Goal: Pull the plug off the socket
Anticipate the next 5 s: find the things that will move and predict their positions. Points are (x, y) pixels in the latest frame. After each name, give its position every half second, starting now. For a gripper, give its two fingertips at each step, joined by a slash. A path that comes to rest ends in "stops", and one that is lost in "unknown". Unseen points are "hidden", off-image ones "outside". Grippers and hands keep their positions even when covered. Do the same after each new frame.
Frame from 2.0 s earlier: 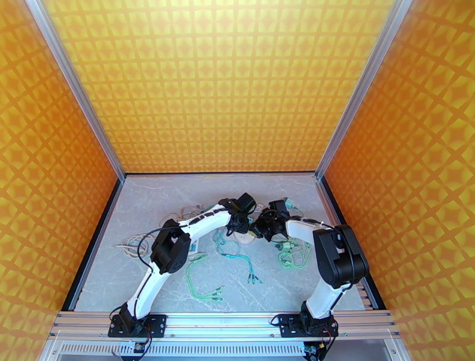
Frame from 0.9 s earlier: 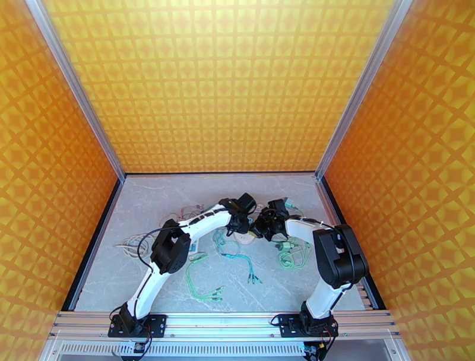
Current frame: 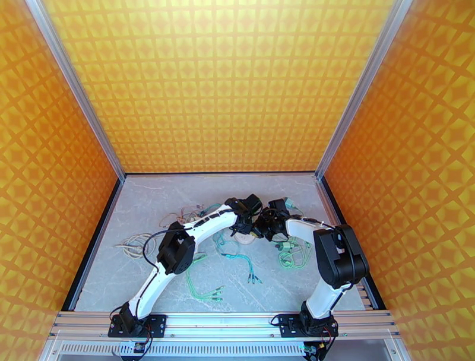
teal charger plug: hidden hidden hidden hidden hidden hidden hidden (221, 218) (220, 207) (219, 198) hidden
left gripper: (237, 231)/(246, 233) (235, 230)/(244, 232) (237, 231)/(246, 233) (237, 231)/(246, 234) (235, 231)/(243, 232) (235, 231)/(244, 233) (224, 224)/(233, 226) (217, 217)/(226, 217) (215, 207)/(224, 206) (214, 200)/(223, 197) (217, 200)/(228, 199)

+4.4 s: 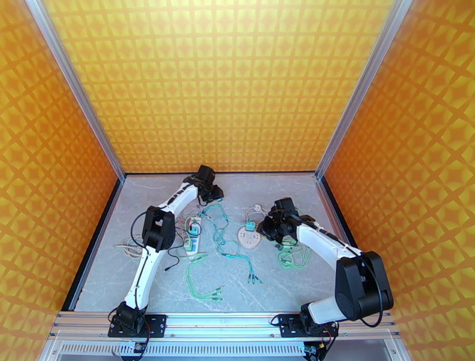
left gripper: (213, 200)/(222, 197) (216, 200)/(227, 198) (220, 201)/(233, 200) (224, 203)/(238, 204) (232, 213)/(243, 216) (239, 224)/(248, 228) (245, 231)/(252, 237) (246, 226)/(253, 233) (245, 226)/(250, 232) (236, 226)/(242, 231) (220, 224)/(231, 228)
right gripper: (257, 231)/(262, 236) (258, 232)/(264, 237) (260, 233)/(265, 238) (261, 234)/(267, 239) (262, 238)/(268, 243) (263, 242)/(269, 247) (264, 245)/(270, 250) (265, 245)/(270, 251) (264, 242)/(270, 247) (259, 229)/(265, 235) (251, 221)/(258, 227)

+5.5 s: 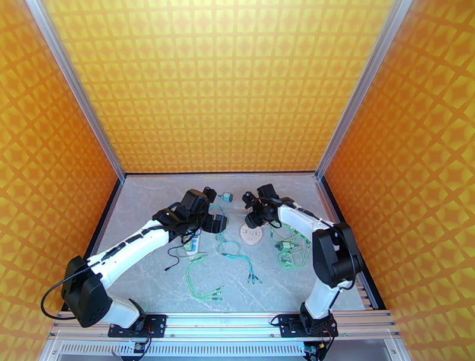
green charger with green cable: (292, 252) (292, 252) (295, 256) (296, 257) (297, 258) (297, 258) (297, 259) (298, 261) stops
coiled pale pink power cord: (262, 215) (266, 220) (266, 227) (267, 229) (267, 230) (267, 230) (267, 231) (267, 235) stops
left gripper: (209, 228)/(221, 231) (206, 226)/(218, 228) (207, 227)/(220, 229) (217, 229)/(228, 231) (226, 230)/(236, 232) (228, 228)/(238, 231) (228, 229)/(238, 230) (232, 231)/(240, 231) stops

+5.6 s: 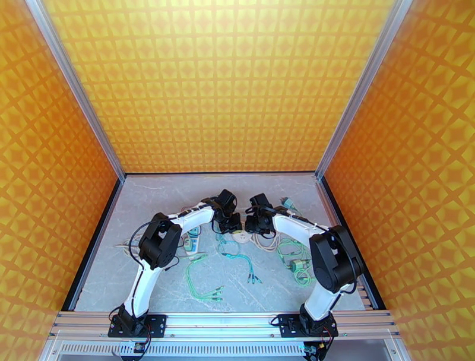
teal charger plug: hidden (246, 227) (249, 227) (250, 228) (249, 228) (249, 228) (252, 229) (255, 223) (259, 214) (267, 213) (275, 212)
left gripper: (233, 233)/(240, 231) (230, 232)/(237, 230) (230, 232)/(237, 230) (231, 232)/(238, 230) (231, 232)/(237, 231) (230, 232)/(237, 231) (232, 233)/(238, 231) (233, 233)/(239, 231) (232, 226)/(239, 224) (221, 214)/(231, 212) (204, 210)/(216, 207)
right gripper: (247, 230)/(256, 232) (241, 227)/(251, 229) (243, 229)/(253, 230) (244, 228)/(254, 230) (243, 228)/(253, 229) (243, 228)/(253, 229) (246, 228)/(256, 229) (250, 223)/(260, 223) (253, 213)/(263, 215) (262, 212)/(272, 214) (270, 211)/(280, 212)

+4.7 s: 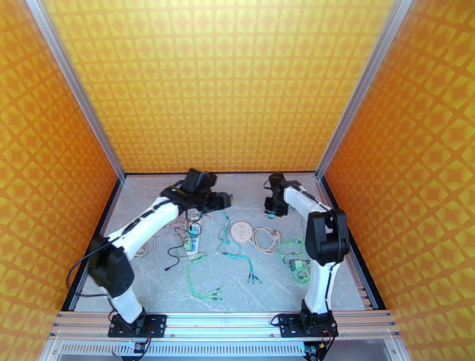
teal charger plug: (272, 215) (277, 210) (284, 215) (281, 215) (278, 215) hidden hidden hidden (278, 215) stops
left gripper: (214, 209)/(225, 207) (198, 210)/(210, 207) (198, 210)/(210, 207) (197, 213)/(211, 209) (190, 216)/(206, 212) (184, 227)/(198, 223) (179, 241)/(192, 239) (182, 248)/(194, 248) (185, 247)/(195, 247) stops
right gripper: (267, 213)/(277, 215) (272, 209)/(282, 210) (277, 213)/(290, 215) (274, 215)/(291, 216) (270, 211)/(285, 216) (264, 211)/(278, 219) (257, 215)/(272, 224) (242, 223)/(257, 229) (222, 231)/(233, 237) (210, 237)/(219, 242) (203, 241)/(211, 246)

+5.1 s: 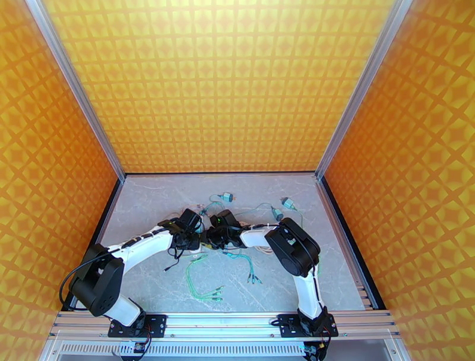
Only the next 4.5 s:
green plug with pink cable: hidden hidden hidden hidden hidden hidden hidden (156, 206) (153, 207) (145, 210)
left gripper: (189, 247)/(197, 247) (182, 242)/(191, 242) (176, 238)/(185, 238) (165, 232)/(174, 231) (148, 220)/(157, 218) (146, 204)/(155, 202) (151, 203)/(160, 201) (151, 206)/(162, 205) (148, 206)/(163, 203) (148, 209)/(163, 206)

